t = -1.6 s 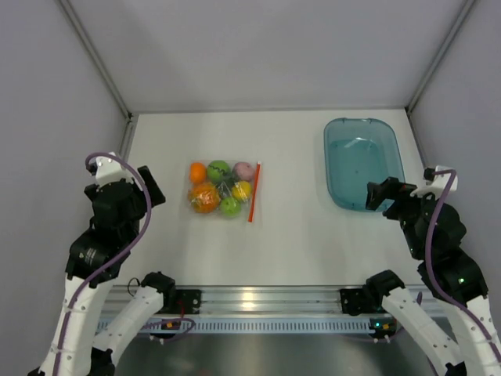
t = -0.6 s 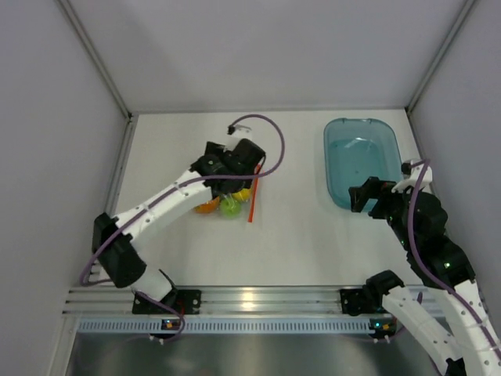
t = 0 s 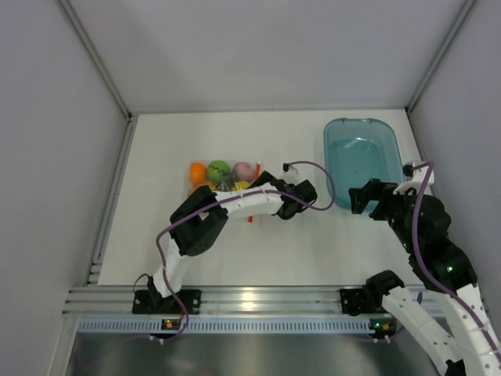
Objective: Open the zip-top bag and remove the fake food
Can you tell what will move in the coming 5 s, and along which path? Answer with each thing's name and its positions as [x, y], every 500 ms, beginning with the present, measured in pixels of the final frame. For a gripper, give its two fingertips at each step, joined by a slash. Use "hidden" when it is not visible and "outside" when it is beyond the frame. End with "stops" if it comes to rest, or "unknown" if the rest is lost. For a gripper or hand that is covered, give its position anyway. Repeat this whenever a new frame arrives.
clear zip-top bag with orange zipper: [224, 190] [221, 189] [224, 185] [245, 191] [266, 212] [278, 235] [282, 241] [285, 239] [292, 231] [299, 229] [298, 228]
pink-purple fake onion: [243, 171] [240, 168] [239, 161] [264, 167] [295, 191] [312, 216] [318, 226] [318, 229] [314, 221] [305, 212] [298, 215]
light green fake apple: hidden hidden hidden [240, 208] [245, 224] [253, 247] [254, 252] [254, 246] [260, 238] [269, 237] [268, 231]
fake orange: [197, 172] [194, 173] [197, 175] [237, 196] [277, 225] [293, 247] [297, 253] [301, 252] [315, 245] [333, 240] [332, 238]
small fake pineapple: [207, 197] [205, 196] [211, 198] [229, 212] [246, 233] [261, 256] [266, 260] [268, 255] [279, 247] [294, 248] [294, 242]
dark green round fake fruit: [218, 172] [215, 171] [217, 169] [250, 184] [286, 213] [305, 237] [311, 245] [313, 247] [319, 239] [325, 230] [321, 230]
robot's left gripper: [244, 191]/[258, 201] [242, 190]/[248, 194] [246, 190]/[246, 190] [248, 175]/[248, 175] [259, 199]/[259, 199] [268, 219]/[268, 219] [270, 228]/[270, 228] [271, 225]/[271, 225] [272, 213]/[272, 213] [267, 214]/[269, 218] [292, 186]/[297, 206]
robot's right gripper: [351, 188]/[381, 190] [352, 189]/[383, 190] [352, 189]/[383, 190] [342, 193]/[371, 191] [314, 213]/[330, 195] [321, 217]/[332, 196] [329, 225]/[338, 203] [334, 231]/[336, 223] [338, 223]/[338, 222] [312, 199]/[312, 198] [305, 209]/[305, 208]

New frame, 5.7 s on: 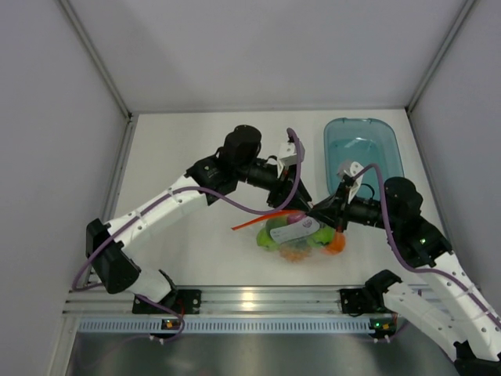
clear zip-top bag with orange zipper: [297, 234] [300, 234] [305, 235] [315, 237] [328, 240] [335, 245] [330, 247] [328, 245] [327, 242] [325, 240] [304, 226]
pink-purple fake onion: [297, 219] [300, 219] [309, 219] [322, 220] [336, 222] [338, 230] [333, 232] [330, 230] [329, 227] [326, 225] [311, 215]
light green fake apple: [268, 239] [270, 239] [275, 238] [283, 238] [294, 239] [300, 247] [297, 252] [296, 252] [295, 248] [293, 246] [275, 236]
fake orange: [333, 242] [337, 243] [341, 249] [351, 255] [365, 260] [376, 261] [372, 260] [369, 259] [369, 258] [365, 256] [362, 254]
small fake pineapple: [295, 248] [297, 248] [302, 251] [310, 254] [321, 257] [331, 261] [329, 264] [327, 263] [326, 261] [323, 258] [301, 237]
dark green round fake fruit: [321, 234] [324, 234] [331, 238] [341, 243] [355, 247] [362, 251] [357, 250] [355, 249] [353, 248] [350, 246] [348, 244]
robot's left gripper: [311, 201]/[311, 209] [312, 204]/[312, 206] [299, 212]/[299, 214] [269, 218]/[269, 219] [264, 217]/[264, 219] [271, 203]/[270, 223] [301, 206]/[301, 224] [302, 206]/[304, 223] [298, 203]/[299, 221] [300, 208]/[301, 223] [290, 213]/[290, 213]
robot's right gripper: [306, 211]/[306, 210] [307, 210]/[307, 210] [316, 211]/[316, 210] [336, 211]/[336, 210] [354, 213]/[354, 213] [346, 221]/[346, 221] [339, 223]/[340, 223] [339, 218]/[339, 218] [340, 216]/[340, 216] [337, 217]/[337, 217] [326, 210]/[326, 210]

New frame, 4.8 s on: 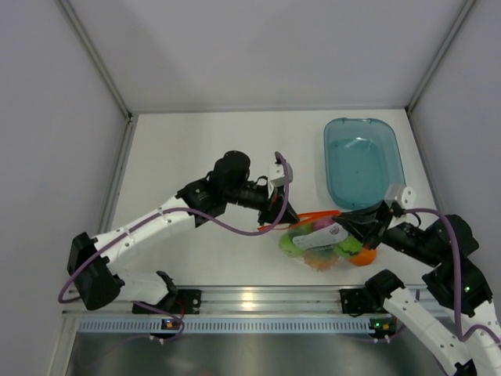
clear zip-top bag with orange zipper: [323, 238] [269, 203] [246, 200] [246, 206] [247, 206] [249, 210] [247, 214] [246, 214] [243, 213] [242, 213] [252, 212]
pink-purple fake onion: [323, 224] [287, 198] [262, 187] [263, 198] [262, 195] [265, 197] [268, 194] [266, 193] [276, 189] hidden hidden
light green fake apple: [290, 244] [246, 220] [238, 219] [239, 224] [240, 223] [249, 226] [255, 231] [252, 231] [248, 230] [248, 232] [253, 232]
small fake pineapple: [320, 256] [264, 200] [221, 213] [222, 217] [224, 218] [228, 225] [229, 232] [227, 234] [224, 235] [223, 234] [229, 230]
robot's left gripper: [299, 221]/[299, 221] [259, 178]/[259, 178] [248, 177]/[248, 177] [254, 187]/[254, 187] [257, 186]/[257, 186] [263, 191]/[263, 191] [266, 191]/[266, 191] [258, 189]/[258, 189] [253, 189]/[253, 189] [253, 192]/[253, 192] [262, 191]/[262, 191]
robot's right gripper: [333, 214]/[333, 214] [310, 192]/[311, 191] [295, 184]/[299, 183] [271, 196]/[282, 195] [256, 196]/[271, 198] [260, 195]/[277, 202] [258, 197]/[272, 203] [260, 195]/[273, 200] [269, 192]/[283, 194] [337, 162]/[354, 171] [348, 166]/[370, 176]

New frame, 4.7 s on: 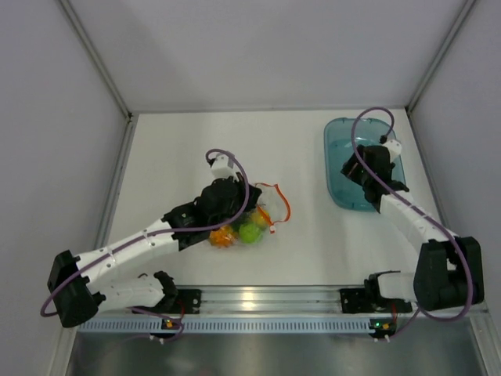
clear zip-top bag with orange zipper: [247, 212] [256, 211] [263, 211] [261, 211] [261, 211] [257, 214] [250, 219] [246, 215] [244, 211] stops
yellow fake lemon: [260, 217] [271, 218] [279, 219] [278, 220] [278, 220] [272, 221] [263, 224] hidden hidden [270, 206] [306, 191]
light green fake apple: [250, 233] [255, 231] [259, 230] [260, 230] [262, 230] [258, 232] [250, 236] [250, 235] [251, 232] [246, 229] [243, 226]
fake orange: hidden hidden hidden hidden hidden hidden [229, 196] [224, 193] [218, 192] stops
small fake pineapple: [225, 233] [232, 228] [238, 226] [237, 225] [237, 225] [235, 226] [229, 223] [223, 218] [224, 218] [221, 217] hidden
dark green round fake fruit: hidden hidden [268, 201] [268, 202] [267, 202] hidden hidden hidden [235, 196] hidden hidden
robot's left gripper: [259, 191]/[259, 191] [263, 191]/[263, 191] [266, 187]/[266, 187] [272, 189]/[272, 189] [271, 189]/[271, 189] [270, 196]/[270, 196] [275, 207]/[275, 207] [275, 208]/[275, 208] [271, 203]/[271, 203] [261, 197]/[261, 197] [255, 194]/[255, 194]
robot's right gripper: [348, 166]/[366, 176] [344, 165]/[369, 175] [292, 184]/[306, 179] [274, 212]/[284, 205] [286, 203]/[299, 196] [276, 215]/[293, 215] [266, 219]/[279, 223] [254, 214]/[269, 217] [252, 209]/[263, 211] [264, 202]/[276, 203] [310, 179]/[324, 182]

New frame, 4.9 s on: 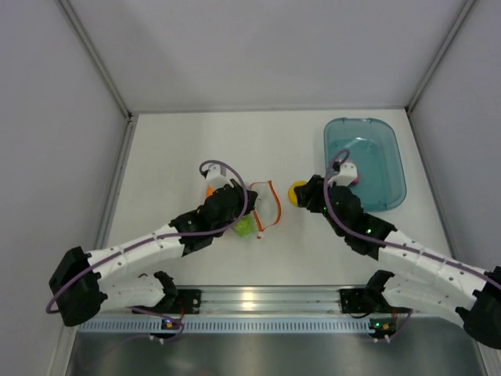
clear zip-top bag with orange zipper: [242, 210] [244, 212] [250, 212] [255, 210] [257, 210] [253, 213] [242, 213] [239, 215] [233, 215] [231, 214] [228, 212]
yellow fake lemon: [299, 193] [347, 178] [374, 189] stops
light green fake apple: [243, 226] [243, 228] [250, 229] [257, 229] [261, 230] [254, 233] [244, 234] [247, 236] hidden hidden hidden
fake orange: [214, 194] hidden hidden hidden hidden hidden [231, 189] [233, 189] [225, 190] stops
small fake pineapple: hidden [225, 224] [229, 225] [233, 225] [236, 225] [234, 223] [219, 214] [216, 217] [210, 219] [208, 218] [207, 216]
dark green round fake fruit: hidden hidden hidden hidden [265, 200] hidden [250, 199] [248, 200] [242, 201] stops
robot's left gripper: [255, 194]/[255, 194] [259, 196]/[259, 196] [264, 195]/[264, 195] [266, 191]/[266, 191] [265, 188]/[265, 188] [267, 191]/[267, 191] [262, 202]/[262, 202] [263, 206]/[263, 206] [259, 211]/[259, 211] [257, 212]/[257, 212] [255, 213]/[255, 213]
robot's right gripper: [298, 187]/[312, 189] [358, 160]/[371, 168] [350, 161]/[374, 172] [286, 190]/[296, 190] [262, 208]/[271, 206] [251, 226]/[264, 220] [251, 232]/[266, 229] [246, 222]/[256, 222] [235, 232]/[247, 232] [226, 234]/[241, 234] [225, 233]/[235, 233]

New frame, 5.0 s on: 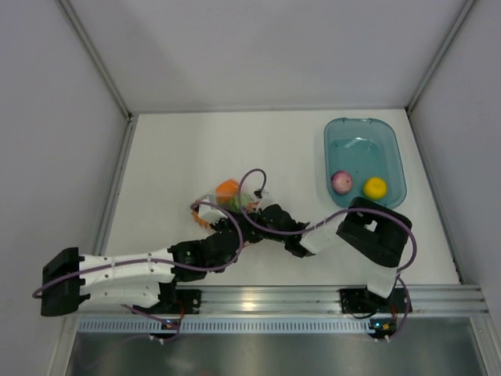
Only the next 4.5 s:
clear zip-top bag with orange zipper: [228, 212] [235, 212] [237, 215] [239, 218] [254, 220] [267, 216] [271, 214] [270, 214] [268, 215] [264, 215]
light green fake apple: hidden [247, 232] [297, 197] [347, 161] [356, 165] stops
fake orange: [228, 190] [236, 186] [234, 191] [233, 196] [235, 203] hidden hidden hidden hidden hidden
small fake pineapple: [207, 215] [215, 205] [217, 214] [219, 223] [237, 230] [252, 229] stops
dark green round fake fruit: [241, 203] [247, 201] [246, 207] [245, 214] [258, 214] [268, 209] [272, 208] [275, 209] [275, 210] hidden
robot's left gripper: [254, 213]/[254, 213] [243, 212]/[243, 212] [234, 211]/[234, 211] [244, 205]/[244, 205] [264, 203]/[264, 203] [273, 195]/[273, 195] [275, 191]/[275, 191] [279, 193]/[279, 193] stops
robot's right gripper: [225, 233]/[235, 233] [238, 228]/[249, 226] [263, 213]/[274, 211] [342, 160]/[357, 165] [359, 151]/[379, 159] [341, 148]/[363, 157] [293, 196]/[304, 194] [280, 222]/[291, 217] [271, 229]/[282, 221] [266, 235]/[276, 226]

